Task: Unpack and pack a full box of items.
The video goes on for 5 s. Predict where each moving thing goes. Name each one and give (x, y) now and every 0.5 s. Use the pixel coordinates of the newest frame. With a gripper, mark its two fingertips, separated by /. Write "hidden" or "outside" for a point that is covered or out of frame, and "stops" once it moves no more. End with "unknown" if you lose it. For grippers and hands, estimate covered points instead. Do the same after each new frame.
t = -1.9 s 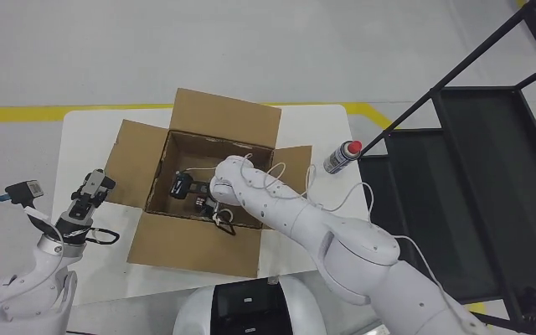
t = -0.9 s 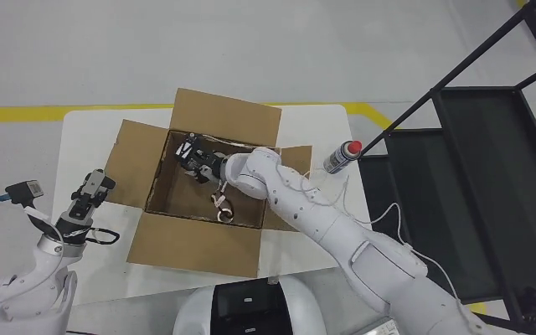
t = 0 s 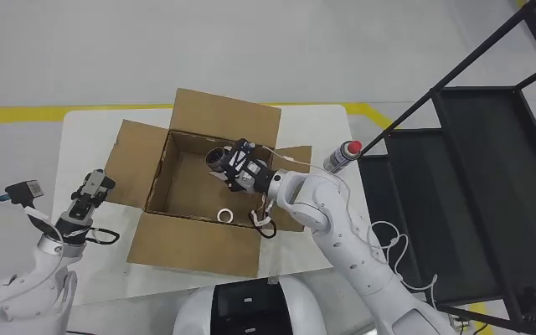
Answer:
dark metal cylinder: (218, 159) (255, 154) (259, 155) (265, 156) (291, 164) (341, 185) (342, 185) (333, 189) (325, 190) (325, 191) (327, 196)
robot's right gripper: (211, 171)/(222, 154) (243, 163)/(256, 148) (248, 164)/(261, 149) (248, 164)/(261, 149) (283, 177)/(294, 159) (327, 190)/(338, 176) (328, 187)/(340, 175) (321, 198)/(331, 189) (314, 192)/(325, 184) (315, 190)/(326, 183) (310, 199)/(333, 185)

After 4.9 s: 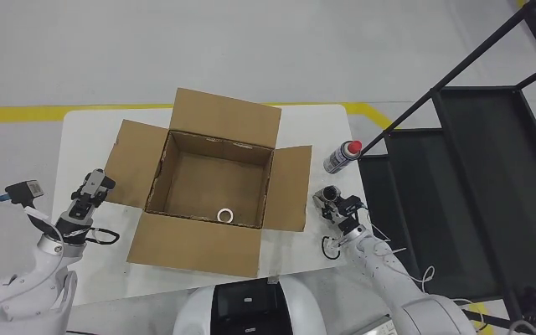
robot's right gripper: (312, 196)/(329, 186) (318, 202)/(350, 181) (324, 206)/(359, 176) (324, 206)/(359, 176) (324, 206)/(359, 176) (301, 204)/(331, 156) (292, 202)/(319, 153) (279, 197)/(304, 145) (262, 198)/(284, 146) (259, 199)/(279, 145) (242, 205)/(258, 154)

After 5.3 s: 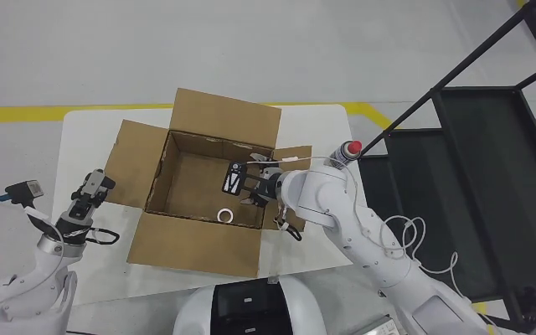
robot's right gripper: (242, 205)/(258, 154) (242, 205)/(258, 154) (229, 206)/(243, 154) (219, 216)/(234, 171) (215, 217)/(231, 172) (214, 218)/(229, 175) (215, 219)/(230, 178) (221, 198)/(226, 185) (215, 203)/(221, 185) (213, 220)/(229, 177) (210, 220)/(226, 177)

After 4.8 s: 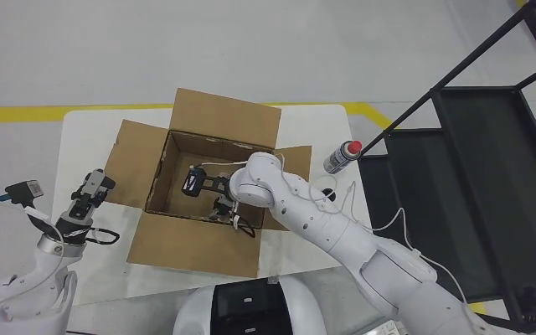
white ring: (224, 216) (224, 216) (224, 216) (223, 216) (222, 215) (222, 215) (221, 215) (220, 214) (220, 210) (219, 205) (219, 200)
robot's right gripper: (210, 220)/(226, 177) (217, 217)/(233, 175) (227, 217)/(242, 177) (216, 212)/(230, 175) (214, 217)/(228, 174) (220, 215)/(230, 185) (218, 215)/(227, 187) (217, 212)/(224, 193) (219, 209)/(222, 199) (224, 203)/(225, 202) (220, 191)/(220, 190)

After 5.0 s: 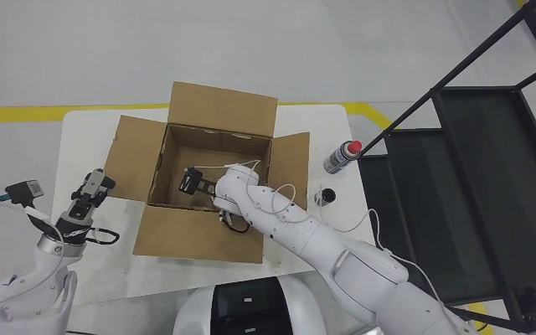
white ring: (219, 200) (218, 185) (219, 179) (219, 179) (219, 179) (219, 179) (257, 178) (295, 178) (302, 178) (332, 194) (343, 219)
robot's right gripper: (220, 191)/(220, 190) (220, 177)/(220, 176) (221, 172)/(222, 172) (221, 172)/(222, 172) (221, 172)/(222, 172) (221, 172)/(222, 172) (224, 160)/(224, 160) (296, 170)/(296, 170) (302, 171)/(302, 171) (332, 184)/(333, 183) (345, 214)/(346, 214)

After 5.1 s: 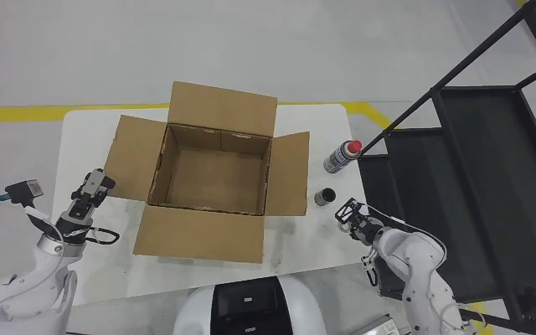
white ring: (344, 224) (333, 217) (331, 219) (329, 221) (328, 222) (328, 222) (328, 222) (328, 222) (330, 221) (337, 217) (343, 214)
robot's right gripper: (347, 219)/(348, 218) (344, 217)/(345, 217) (326, 223)/(349, 203) (336, 227)/(369, 201) (331, 230)/(360, 202) (330, 232)/(359, 204) (329, 229)/(357, 205) (328, 223)/(338, 214) (328, 223)/(337, 215) (331, 217)/(331, 217) (345, 205)/(346, 204)

